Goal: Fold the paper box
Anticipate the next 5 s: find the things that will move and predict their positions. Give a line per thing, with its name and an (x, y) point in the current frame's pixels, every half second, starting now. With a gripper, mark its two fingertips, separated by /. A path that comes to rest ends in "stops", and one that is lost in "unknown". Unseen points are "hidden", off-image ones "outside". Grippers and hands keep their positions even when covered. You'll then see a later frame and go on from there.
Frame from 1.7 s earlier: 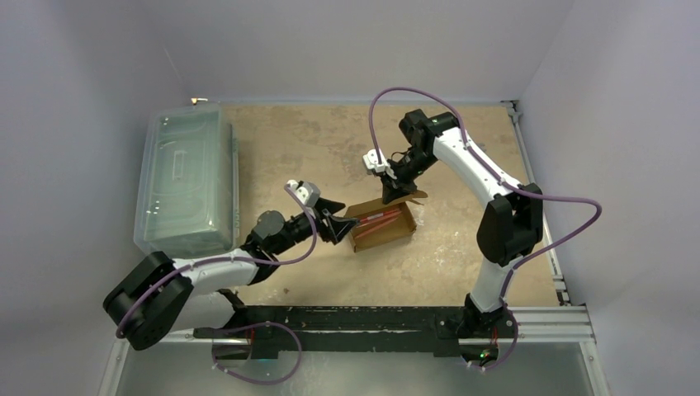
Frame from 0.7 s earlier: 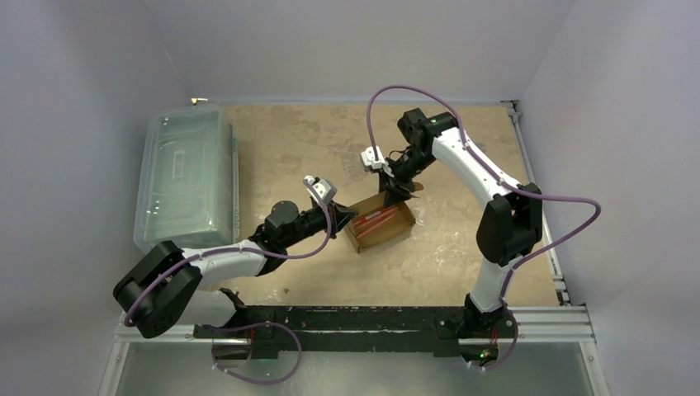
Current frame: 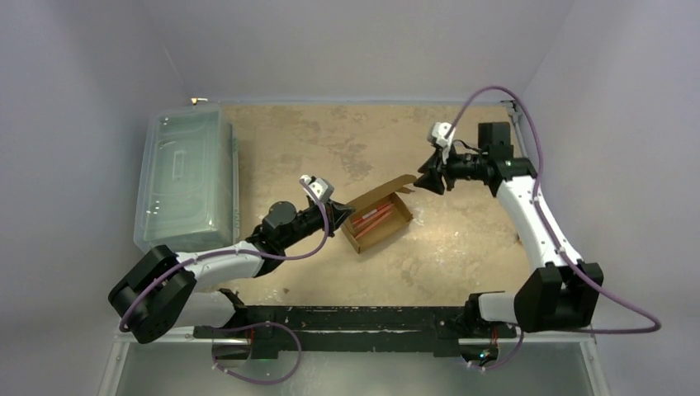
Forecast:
robot's left gripper: (353, 207)/(354, 208) (352, 206)/(353, 207) (350, 204)/(351, 205) (350, 204)/(351, 205) (350, 204)/(351, 204) (350, 203)/(351, 203) (350, 203)/(351, 204) (351, 207)/(352, 208) (352, 213)/(353, 213) (352, 220)/(353, 220) (353, 224)/(354, 225)
robot's right gripper: (414, 182)/(418, 171) (421, 169)/(425, 167) (404, 182)/(407, 180) (400, 184)/(401, 183) (397, 185)/(398, 185) (395, 186)/(396, 186) (398, 185)/(399, 184) (405, 182)/(408, 181) (414, 168)/(425, 153) (390, 216)/(383, 182) (379, 223)/(370, 197)

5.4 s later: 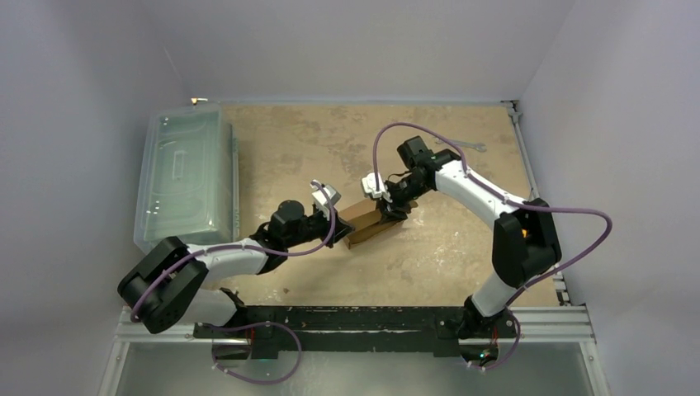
robot's left gripper: (353, 227)/(354, 228) (352, 230)/(354, 232) (352, 231)/(353, 232) (342, 219)/(352, 228) (328, 219)/(339, 223) (341, 220)/(349, 223) (343, 222)/(348, 224) (342, 221)/(349, 223) (321, 228)/(343, 230) (332, 232)/(351, 229) (340, 230)/(352, 228)
robot's right gripper: (379, 223)/(376, 211) (378, 225)/(378, 223) (380, 227)/(379, 224) (382, 229)/(382, 229) (383, 234)/(382, 231) (387, 243)/(381, 230) (382, 241)/(378, 232) (379, 230)/(379, 230) (379, 230)/(379, 229) (380, 229)/(380, 229) (390, 214)/(392, 203)

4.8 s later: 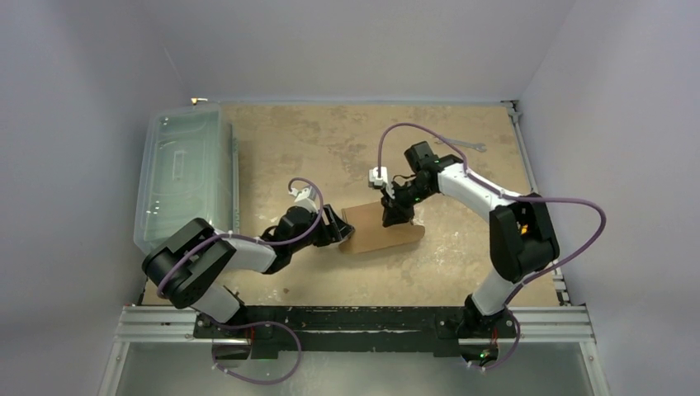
brown cardboard box: (380, 228) (380, 227) (381, 226) (382, 225) (384, 224) (384, 224) (384, 223) (381, 220) (376, 213) (371, 210) (368, 209)
robot's left gripper: (338, 231)/(352, 228) (342, 230)/(353, 227) (342, 230)/(354, 228) (341, 233)/(357, 230) (347, 231)/(361, 227) (355, 230)/(364, 225) (359, 230)/(364, 223) (355, 231)/(359, 224) (350, 215)/(355, 211) (342, 210)/(352, 207) (342, 214)/(351, 207)
robot's right gripper: (383, 225)/(383, 220) (404, 203)/(416, 190) (406, 206)/(413, 203) (408, 206)/(411, 205) (410, 206)/(412, 205) (409, 206)/(412, 205) (410, 205)/(413, 205) (415, 205)/(422, 202) (422, 196)/(429, 182) (417, 209)/(422, 177) (382, 223)/(380, 188)

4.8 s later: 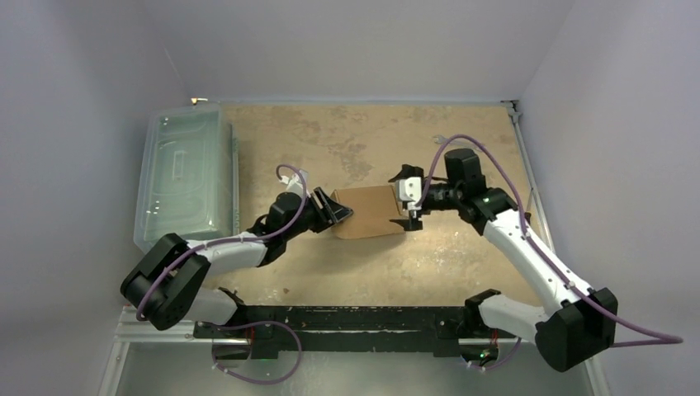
brown cardboard box: (369, 212) (367, 204) (367, 198) (370, 196) (373, 195) (373, 196) (372, 198) (370, 199) (365, 191) (366, 195) (369, 215)
robot's left gripper: (341, 215)/(351, 210) (344, 213)/(351, 202) (345, 211)/(351, 198) (347, 210)/(352, 196) (349, 207)/(353, 194) (349, 209)/(353, 195) (348, 210)/(352, 192) (343, 211)/(348, 190) (326, 209)/(336, 193) (317, 200)/(335, 202) (316, 204)/(336, 210)
robot's right gripper: (390, 218)/(389, 182) (375, 228)/(373, 194) (371, 222)/(371, 189) (365, 220)/(366, 190) (364, 210)/(365, 189) (363, 211)/(364, 194) (363, 211)/(365, 194) (364, 211)/(367, 195) (368, 202)/(372, 187) (370, 201)/(375, 187) (366, 210)/(369, 203)

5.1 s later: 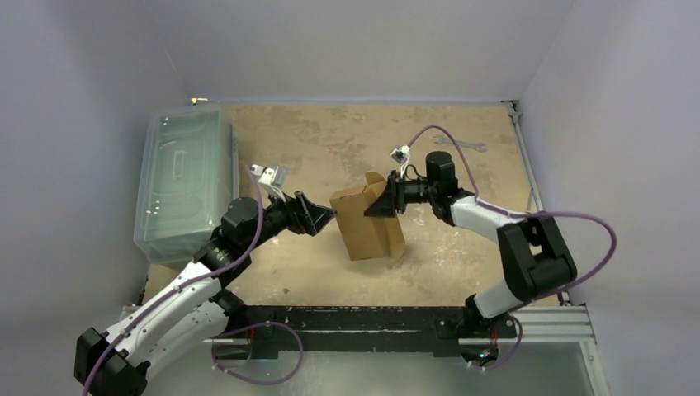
brown cardboard box: (368, 220) (364, 235) (364, 237) (362, 238) (350, 238) stops
robot's left gripper: (316, 204)/(335, 211) (315, 216)/(336, 218) (333, 229)/(362, 233) (338, 233)/(370, 236) (336, 234)/(360, 237) (336, 233)/(359, 237) (338, 223)/(370, 231) (307, 226)/(340, 229) (324, 232)/(355, 234) stops
robot's right gripper: (364, 212)/(367, 207) (361, 220)/(363, 223) (360, 220)/(363, 223) (362, 219)/(366, 223) (362, 219)/(367, 223) (376, 205)/(382, 206) (386, 188)/(393, 181) (397, 230)/(394, 195) (393, 263)/(379, 235) (384, 273)/(371, 257) (374, 274)/(369, 268)

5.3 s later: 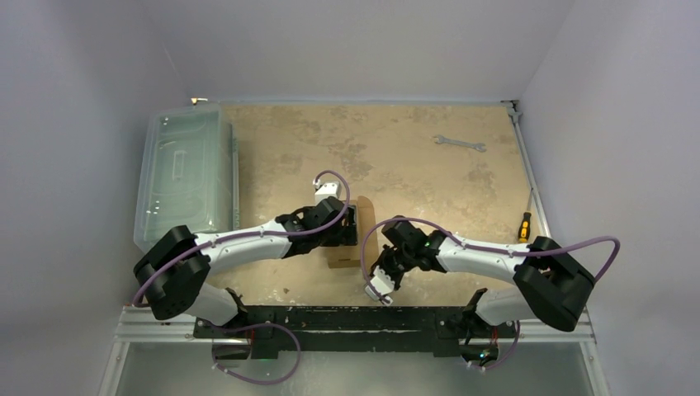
robot's right gripper: (373, 271)/(371, 269) (370, 268)/(370, 268) (370, 263)/(370, 262) (370, 264)/(368, 260) (369, 265)/(367, 262) (367, 263)/(367, 263) (364, 258)/(364, 258) stops

